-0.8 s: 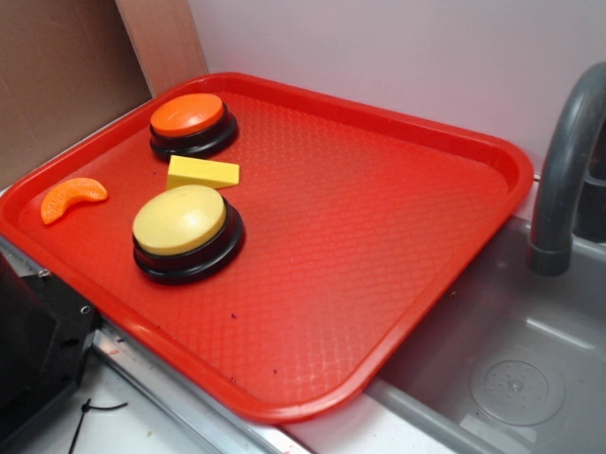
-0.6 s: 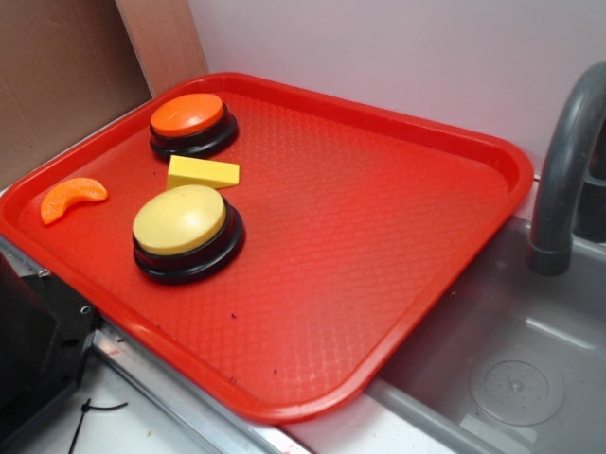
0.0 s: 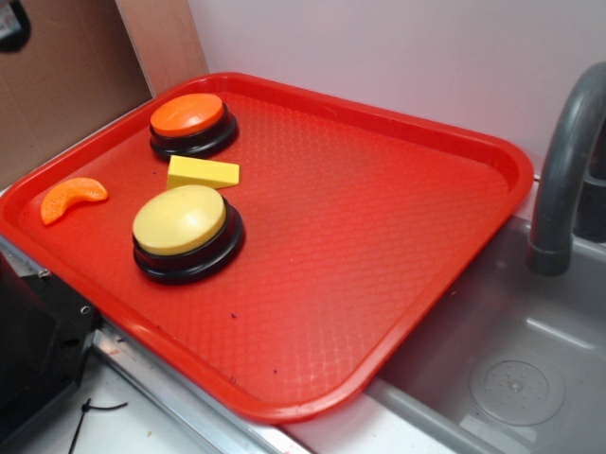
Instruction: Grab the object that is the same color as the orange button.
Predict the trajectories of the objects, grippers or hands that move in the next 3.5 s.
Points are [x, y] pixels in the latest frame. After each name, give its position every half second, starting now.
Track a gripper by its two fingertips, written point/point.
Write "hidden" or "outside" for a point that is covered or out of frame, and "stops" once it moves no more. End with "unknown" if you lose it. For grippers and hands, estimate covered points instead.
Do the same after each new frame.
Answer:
orange toy fruit slice: [72, 198] [72, 198] [72, 198] [72, 198] [70, 196] [59, 185] [69, 146] [108, 65]
robot's right gripper: outside/[18, 37] [5, 107]/[29, 122] [31, 147]/[52, 174] [47, 186]/[73, 215] [49, 196]/[70, 214] [51, 196]/[70, 209] [25, 162]/[51, 175] [78, 80]/[107, 85]

